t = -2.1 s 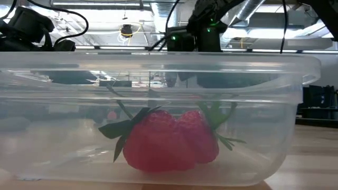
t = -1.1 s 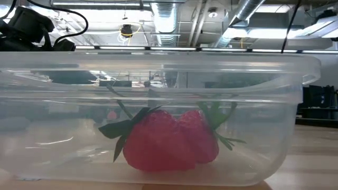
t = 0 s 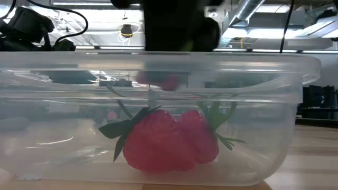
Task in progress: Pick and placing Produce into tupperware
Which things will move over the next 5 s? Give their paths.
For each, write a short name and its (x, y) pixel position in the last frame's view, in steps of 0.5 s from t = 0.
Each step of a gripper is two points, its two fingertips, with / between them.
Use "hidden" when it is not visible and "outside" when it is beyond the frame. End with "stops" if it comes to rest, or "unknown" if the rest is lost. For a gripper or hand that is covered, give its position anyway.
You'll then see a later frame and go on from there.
strawberry with green leaves: (198, 136) (201, 136) (215, 137) stops
strawberry with green leaves: (161, 72) (158, 94) (153, 130) stops
robot's right gripper: (155, 86)/(169, 99) (152, 78)/(171, 99) (190, 46)/(191, 65) (187, 59)/(186, 65) (202, 98)/(192, 99) (199, 99)/(189, 100) (200, 112)/(191, 112) (214, 128)/(203, 126) (198, 130)/(192, 129) stops

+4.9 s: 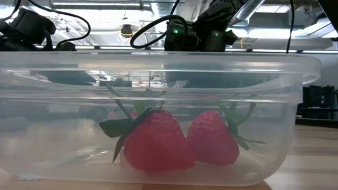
clear plastic container: (151, 118) (151, 118) (151, 118) (151, 118) (151, 118) (151, 118) (151, 118) (151, 118) (151, 118) (179, 119) (227, 119)
strawberry with dark leaves: (156, 140) (156, 140) (156, 140) (156, 140) (156, 140) (156, 140) (156, 140) (156, 140) (156, 140) (171, 140) (195, 141)
strawberry with green leaves: (215, 137) (215, 137) (215, 137) (215, 137) (215, 137) (215, 137) (215, 137) (215, 137) (215, 137) (243, 137) (291, 136)
yellow oblong vegetable: (190, 125) (190, 125) (190, 125) (190, 125) (189, 115) (188, 72) (187, 21) (184, 1) (184, 18) (192, 63) (203, 121)
robot's left gripper: (93, 90)/(95, 84) (93, 90)/(95, 84) (93, 90)/(95, 84) (93, 90)/(95, 84) (93, 90)/(95, 84) (93, 90)/(95, 84) (93, 89)/(95, 84) (93, 90)/(95, 84) (93, 90)/(95, 84) (93, 90)/(95, 85) (91, 97)/(93, 92)
robot's right gripper: (200, 131)/(194, 129) (200, 131)/(195, 130) (199, 130)/(197, 130) (198, 130)/(197, 130) (202, 126)/(201, 125) (170, 65)/(170, 67) (159, 0)/(159, 8) outside (185, 23)/(186, 31) (197, 64)/(197, 71) (209, 163)/(208, 163)

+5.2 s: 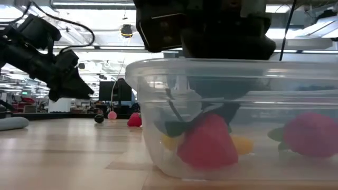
clear plastic container: (246, 119) (246, 119) (241, 118) (238, 117) stops
strawberry with dark leaves: (205, 141) (204, 140) (215, 140) (225, 141) stops
strawberry with green leaves: (309, 135) (318, 137) (302, 134) (285, 130) stops
yellow oblong vegetable: (208, 144) (207, 143) (200, 140) (194, 137) stops
robot's left gripper: (90, 100)/(93, 95) (89, 100)/(92, 96) (89, 100)/(92, 96) (89, 101)/(92, 96) (89, 101)/(93, 96) (89, 100)/(93, 96) (89, 99)/(93, 95) (96, 86)/(102, 80) (102, 73)/(106, 67) (102, 64)/(104, 62) (110, 84)/(109, 82)
robot's right gripper: (209, 163)/(207, 162) (210, 163)/(208, 163) (213, 157)/(209, 157) (228, 88)/(222, 104) outside/(190, 7) outside/(173, 12) outside/(157, 11) (145, 26)/(146, 36) (149, 30)/(147, 41) (182, 42)/(179, 53) (191, 34)/(187, 46)

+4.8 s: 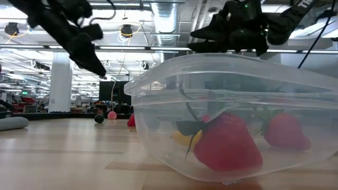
dark cherry with stem: (99, 119) (99, 119) (99, 119) (99, 119) (99, 119) (99, 119) (99, 119) (105, 112) (130, 55) (151, 12) hidden
robot's left gripper: (106, 75)/(106, 73) (108, 95)/(104, 95) (102, 115)/(96, 117) (103, 121)/(97, 124) (103, 121)/(97, 124) (101, 121)/(99, 123) (102, 121)/(100, 122) (108, 116)/(107, 116) (144, 63)/(143, 59) outside outside
robot's right gripper: (190, 34)/(186, 46) (191, 35)/(187, 47) (191, 35)/(187, 47) (191, 35)/(187, 47) (191, 36)/(187, 48) (191, 36)/(187, 48) (191, 36)/(187, 48) (191, 36)/(187, 48) (191, 40)/(188, 51) (192, 43)/(189, 54) (192, 46)/(190, 58)

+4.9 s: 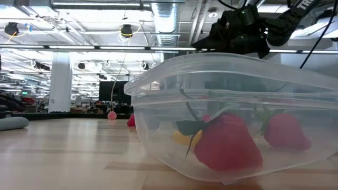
clear plastic container: (238, 117) (238, 117) (235, 116) (224, 115) (221, 116) stops
strawberry with dark leaves: (225, 141) (225, 141) (220, 140) (195, 134) (174, 133) (170, 135) stops
strawberry with green leaves: (285, 130) (285, 130) (283, 130) (277, 128) (271, 129) stops
strawberry with green leaves: hidden hidden hidden (210, 125) (200, 125) stops
yellow oblong vegetable: (194, 137) (194, 137) (197, 137) (211, 137) (198, 136) hidden hidden hidden hidden hidden hidden
dark cherry with stem: hidden (179, 10) (182, 52) (190, 89) (191, 91) (210, 139) stops
robot's left gripper: outside outside (221, 37)/(218, 20) (200, 101)/(197, 90) (201, 104)/(197, 91) (200, 101)/(195, 85) (199, 58)/(196, 46) (160, 80)/(157, 73) (164, 88)/(161, 84) (157, 94)/(155, 90) (157, 104)/(155, 101)
robot's right gripper: (192, 46)/(190, 57) (194, 52)/(192, 64) (195, 53)/(193, 66) (196, 55)/(194, 68) (196, 55)/(194, 68) (196, 55)/(194, 68) (197, 59)/(195, 72) (197, 59)/(195, 72) (197, 62)/(196, 74) stops

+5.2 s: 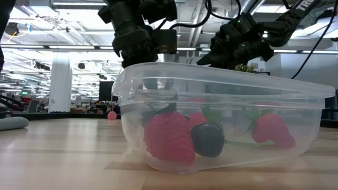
clear plastic container: (221, 116) (221, 116) (221, 116) (221, 116) (221, 116) (221, 116) (221, 116) (221, 116) (212, 117) (197, 117) (182, 118)
strawberry with dark leaves: (168, 136) (168, 136) (168, 136) (168, 136) (168, 136) (168, 136) (168, 136) (168, 136) (159, 134) (142, 132) (125, 130)
strawberry with green leaves: (271, 129) (271, 129) (271, 129) (271, 129) (271, 129) (271, 129) (271, 129) (271, 129) (264, 129) (250, 129) (237, 129)
dark cherry with stem: (208, 140) (208, 140) (208, 140) (208, 140) (208, 140) (208, 140) (208, 140) (208, 140) (198, 138) (183, 136) (167, 133)
dark cherry with stem: hidden hidden hidden hidden hidden hidden (160, 27) (155, 22) (154, 48) (154, 76) (154, 105)
robot's left gripper: (158, 103)/(157, 100) (161, 117)/(160, 115) (156, 127)/(156, 128) (155, 130)/(154, 131) (155, 130)/(155, 131) (161, 118)/(161, 116) (185, 39)/(185, 30) outside (179, 88)/(177, 77) (163, 124)/(161, 119) (159, 124)/(155, 115)
robot's right gripper: (197, 64)/(196, 75) (197, 65)/(197, 75) (197, 64)/(196, 75) (197, 63)/(196, 74) (197, 63)/(196, 74) (198, 66)/(198, 77) (200, 69)/(200, 80) stops

